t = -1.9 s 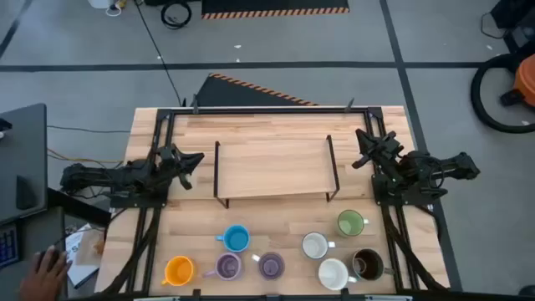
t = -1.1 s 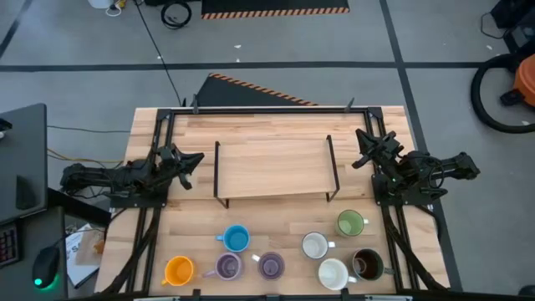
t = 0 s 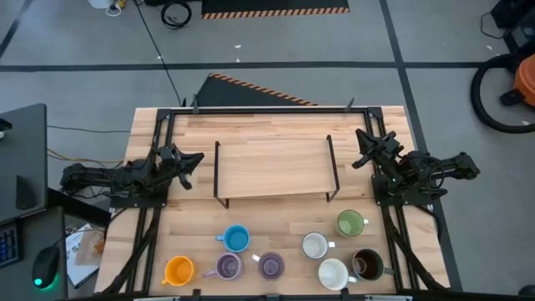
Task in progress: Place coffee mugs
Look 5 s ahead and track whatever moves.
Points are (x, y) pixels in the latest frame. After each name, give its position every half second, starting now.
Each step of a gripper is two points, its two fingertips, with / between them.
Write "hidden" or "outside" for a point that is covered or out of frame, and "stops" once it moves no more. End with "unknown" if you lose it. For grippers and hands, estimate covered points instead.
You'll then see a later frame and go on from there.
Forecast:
robot's left gripper: (204, 154)/(205, 155) (202, 151)/(202, 151) (189, 141)/(189, 141) (178, 127)/(177, 128) (205, 140)/(205, 142) (215, 186)/(214, 190) (222, 221)/(222, 226) (220, 237)/(226, 242) (218, 245)/(225, 248) (218, 246)/(226, 248) (221, 245)/(230, 246)
robot's right gripper: (357, 129)/(358, 128) (357, 129)/(358, 128) (364, 125)/(364, 124) (383, 113)/(383, 113) (374, 116)/(374, 115) (348, 119)/(348, 118) (326, 129)/(327, 127) (306, 136)/(307, 133) (296, 144)/(297, 141) stops

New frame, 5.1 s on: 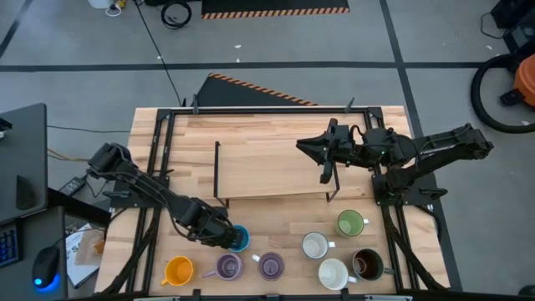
blue mug: (236, 238) (237, 237) (239, 238) (237, 239) (239, 237) (246, 228) (244, 185) (229, 155) (228, 147) (225, 143) (224, 143)
robot's left gripper: (222, 245)/(230, 246) (226, 239)/(234, 240) (229, 237)/(232, 237) (230, 236)/(231, 236) (230, 232)/(232, 232) (237, 221)/(238, 222) (236, 180)/(236, 180) (224, 142)/(224, 144) (224, 135)/(224, 136) stops
robot's right gripper: (296, 144)/(297, 141) (296, 145)/(297, 141) (296, 145)/(297, 141) (296, 145)/(297, 141) (296, 145)/(296, 142) (296, 143)/(297, 140) (296, 141)/(297, 139) (301, 121)/(302, 119) (300, 124)/(302, 122) (299, 130)/(301, 128) (299, 132)/(300, 130)

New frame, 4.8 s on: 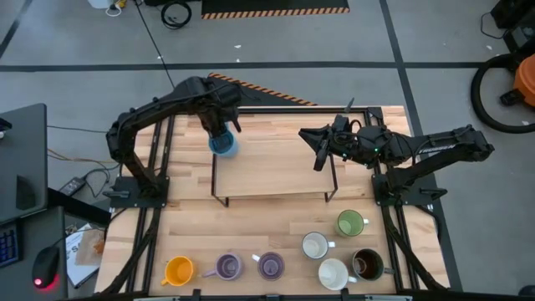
robot's left gripper: (220, 133)/(221, 134) (220, 135)/(221, 136) (221, 136)/(222, 137) (222, 132)/(225, 138) (221, 125)/(225, 131) (235, 146)/(236, 153) (227, 201)/(224, 211) (200, 253)/(199, 263) (186, 269)/(194, 273) (190, 267)/(199, 268) (188, 268)/(197, 269)
robot's right gripper: (299, 132)/(300, 129) (298, 134)/(299, 131) (298, 136)/(299, 133) (298, 136)/(299, 134) (298, 136)/(299, 134) (298, 139)/(299, 137) (295, 162)/(296, 159) (298, 166)/(299, 163) (299, 168)/(300, 165) (313, 166)/(313, 162) (315, 175)/(315, 171)

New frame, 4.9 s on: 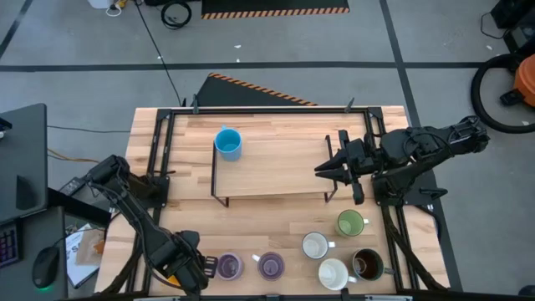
yellow mug: (179, 271) (179, 270) (179, 269) (181, 266) (190, 253) (200, 240) (208, 232) (209, 232) (209, 232) hidden (209, 232)
robot's left gripper: (187, 269)/(196, 270) (188, 267)/(195, 268) (189, 265)/(196, 266) (192, 266)/(197, 267) (199, 258)/(200, 259) (215, 241)/(217, 241) (223, 231)/(231, 231) (219, 234)/(227, 237) (215, 239)/(215, 249) (207, 241)/(200, 249) (207, 239)/(200, 247)
robot's right gripper: (315, 175)/(315, 171) (316, 176)/(315, 172) (315, 175)/(314, 171) (315, 175)/(314, 171) (315, 175)/(314, 171) (316, 177)/(315, 173) (317, 180)/(316, 176) (317, 180)/(316, 176) (315, 173)/(314, 169) (314, 162)/(314, 158) (313, 158)/(314, 155)

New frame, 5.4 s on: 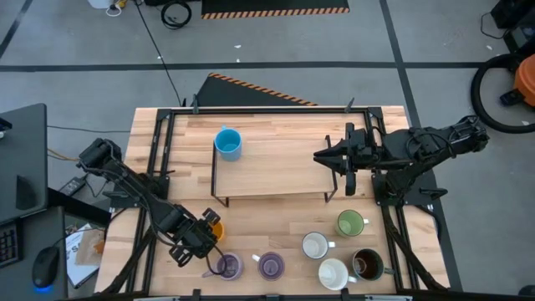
yellow mug: (209, 232) (217, 230) (226, 229) (229, 211) (229, 191) (229, 183) (230, 182) (229, 180) stops
robot's left gripper: (208, 239)/(203, 245) (206, 243)/(205, 244) (224, 235)/(224, 236) (239, 211)/(239, 212) (235, 191)/(236, 192) (235, 187)/(236, 188) (236, 186)/(237, 189) (234, 182)/(237, 188) (256, 175)/(258, 183) (260, 186)/(261, 193) (256, 185)/(256, 192)

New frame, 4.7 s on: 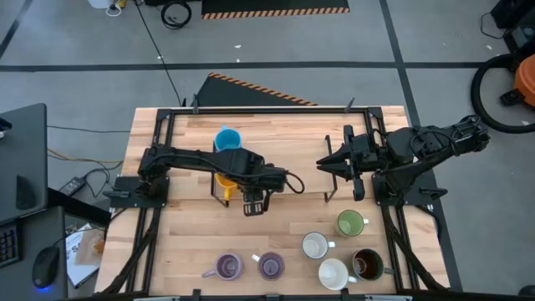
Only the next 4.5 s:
robot's left gripper: (256, 186)/(257, 193) (252, 183)/(253, 190) (268, 192)/(268, 200) (269, 214)/(272, 221) (262, 193)/(264, 201) (250, 172)/(251, 180) (245, 158)/(246, 166) stops
robot's right gripper: (317, 167)/(316, 163) (317, 167)/(316, 163) (325, 163)/(325, 159) (332, 177)/(332, 173) (327, 208)/(327, 205) (334, 220)/(337, 214) (349, 233)/(355, 227) (342, 237)/(348, 231) (336, 234)/(341, 229) (339, 232)/(340, 232)

